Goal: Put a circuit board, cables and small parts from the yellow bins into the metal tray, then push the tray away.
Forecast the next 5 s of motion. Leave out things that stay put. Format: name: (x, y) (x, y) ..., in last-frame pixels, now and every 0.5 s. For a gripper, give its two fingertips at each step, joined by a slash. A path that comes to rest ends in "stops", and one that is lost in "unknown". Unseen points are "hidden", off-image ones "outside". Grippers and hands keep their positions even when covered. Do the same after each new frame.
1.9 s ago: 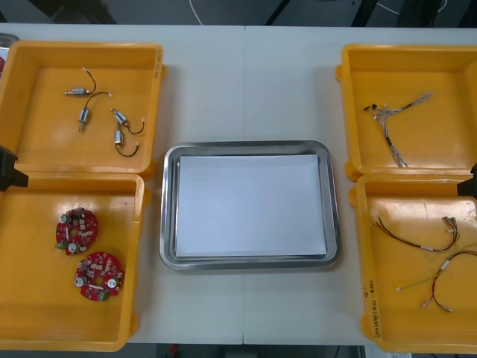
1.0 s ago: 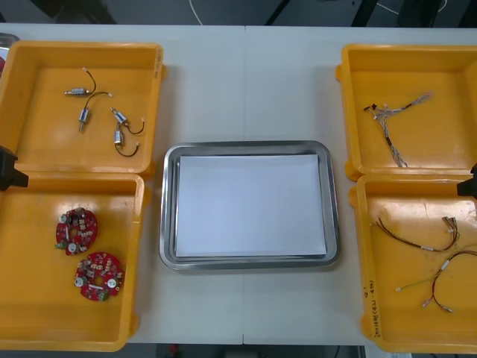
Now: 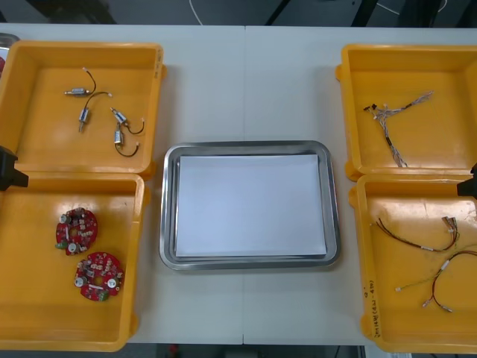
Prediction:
robot's left gripper: (25, 184)/outside (25, 184)/outside (25, 184)/outside (25, 184)/outside (25, 184)/outside (29, 190)/(2, 194) (34, 194)/(6, 198) (54, 196)/(29, 208) (59, 230)/(34, 245) (66, 240)/(43, 256) (77, 239)/(54, 254)
robot's right gripper: (458, 192)/outside (458, 192)/outside (458, 192)/outside (458, 192)/outside (458, 192)/outside (459, 193)/outside (463, 227)/outside (459, 256)/outside (450, 248)/(475, 265) (434, 257)/(457, 273) (426, 266)/(447, 282)

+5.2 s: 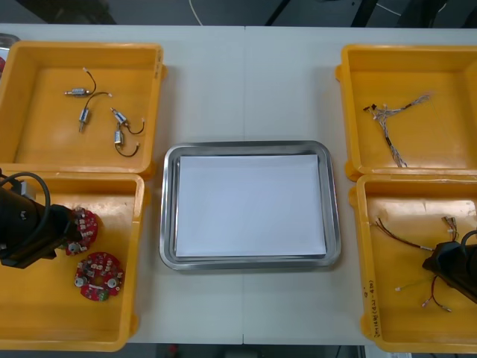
red circuit board: (76, 231) (76, 231) (76, 231) (77, 232) (78, 227) (85, 200) (92, 174) (136, 190) (180, 207) (203, 220) (206, 225)
branched multicoloured cable: (440, 274) (440, 274) (450, 262) (460, 251) (467, 242) hidden hidden hidden (456, 194) stops
robot's left gripper: (78, 240)/(55, 255) (79, 245)/(57, 260) (83, 245)/(61, 260) (75, 250)/(68, 255) (74, 250)/(67, 255) (63, 223)/(55, 227) (83, 195)/(75, 197) (134, 194)/(126, 194) (174, 220)/(166, 218) (195, 233)/(187, 231) (197, 239)/(190, 237)
robot's right gripper: (425, 266)/(447, 282) (433, 273)/(441, 279) (438, 275)/(438, 275) (463, 269)/(463, 269) (475, 225)/(476, 225) outside outside outside (460, 204)/(460, 203) stops

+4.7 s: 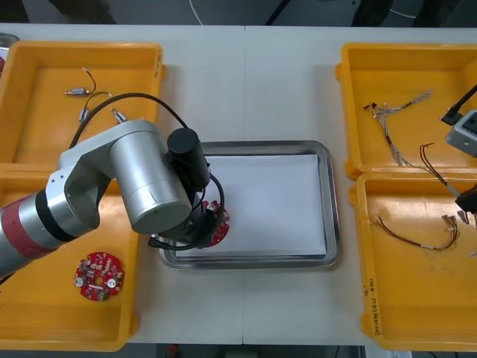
branched multicoloured cable: (455, 194) (455, 194) (455, 193) (425, 192) (391, 194) (352, 202) (312, 209) (290, 216) (280, 221) stops
robot's left gripper: (196, 236)/(189, 234) (200, 240)/(187, 236) (206, 239)/(183, 232) (184, 211)/(158, 207) (153, 164)/(126, 166) (99, 141)/(72, 150) (77, 131)/(53, 143) (75, 105)/(53, 120) (67, 84)/(49, 99) (66, 83)/(47, 95) (81, 82)/(62, 94)
robot's right gripper: (458, 203)/(459, 202) (458, 203)/(458, 203) (459, 202)/(459, 202) (440, 198)/(440, 197) (384, 194)/(384, 193) (327, 198)/(327, 198) (314, 213)/(314, 212) (290, 216)/(290, 216) (284, 224)/(284, 224) (286, 229)/(286, 228) (286, 244)/(287, 221)

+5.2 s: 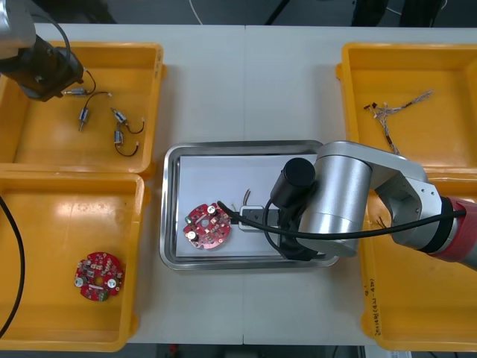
small silver part with wire: (81, 89) (81, 89) (81, 89) (81, 89) (81, 89) (81, 90) (82, 93) (76, 88) (73, 79) (102, 84) (158, 112)
robot's left gripper: (82, 83)/(64, 95) (88, 85)/(71, 97) (86, 88)/(69, 100) (87, 85)/(71, 97) (90, 88)/(73, 99) (89, 88)/(78, 96) (86, 91)/(81, 95) (86, 93)/(80, 95) (77, 83)/(70, 85) (102, 85)/(94, 87) (167, 110)/(159, 112)
robot's right gripper: (286, 244)/(287, 220) (290, 232)/(292, 207) (316, 193)/(322, 166) (345, 146)/(358, 119) (398, 124)/(419, 104) (431, 124)/(456, 109) (446, 130)/(471, 121) (436, 98)/(463, 92) (435, 85)/(463, 89) (428, 73)/(448, 89) (419, 82)/(432, 101)

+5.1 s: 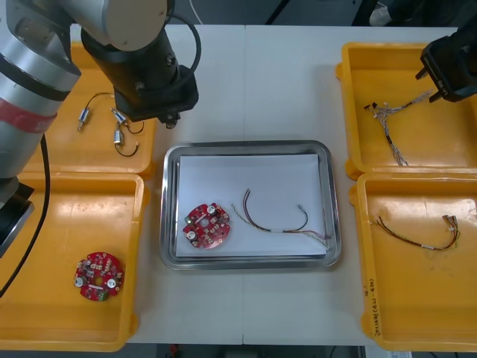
small silver part with wire: (170, 119) (183, 150) (194, 173) (200, 184) (202, 187) stops
white wire bundle: (402, 106) (402, 106) (402, 106) (402, 106) (402, 106) (402, 106) (402, 108) (405, 116) (405, 121) (414, 113) (435, 93)
robot's left gripper: (175, 119)/(168, 121) (192, 155)/(185, 156) (199, 175)/(193, 175) (207, 183)/(201, 183) (207, 185)/(201, 185) (215, 186)/(192, 187) (206, 171)/(181, 174) (157, 136)/(131, 137) (110, 124)/(85, 124) (91, 128)/(69, 124) (85, 113)/(64, 111)
robot's right gripper: (417, 82)/(428, 102) (403, 94)/(412, 113) (392, 103)/(400, 122) (389, 107)/(397, 126) (391, 108)/(398, 127) (392, 108)/(399, 127) (393, 110)/(401, 128) (396, 116)/(405, 134) (401, 127)/(402, 127) (408, 122)/(408, 122) (433, 105)/(433, 105)

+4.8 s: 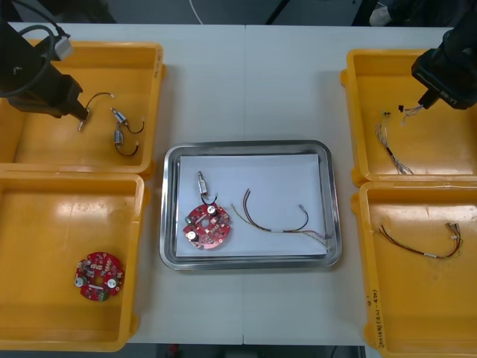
small silver part with wire: (88, 111) (88, 111) (88, 111) (88, 111) (88, 111) (86, 113) (82, 110) (77, 107) (76, 100) (82, 91) (83, 89)
white wire bundle: (426, 102) (447, 79) (458, 52) (418, 30) (335, 77) (307, 124) (277, 157) (281, 164) stops
robot's left gripper: (86, 119)/(64, 117) (85, 112)/(64, 108) (97, 119)/(77, 115) (100, 123)/(81, 119) (94, 121)/(82, 119) (91, 121)/(85, 120) (85, 120)/(78, 118) (78, 116)/(71, 114) (76, 111)/(68, 108) (84, 99)/(76, 97) (85, 99)/(77, 96)
robot's right gripper: (422, 108)/(422, 109) (444, 85)/(445, 85) (458, 54)/(458, 54) (419, 36)/(420, 36) (343, 89)/(343, 89) (319, 145)/(319, 144) (292, 154)/(292, 154) (292, 164)/(292, 164) (292, 179)/(294, 157) (290, 182)/(291, 159) (300, 175)/(303, 150)

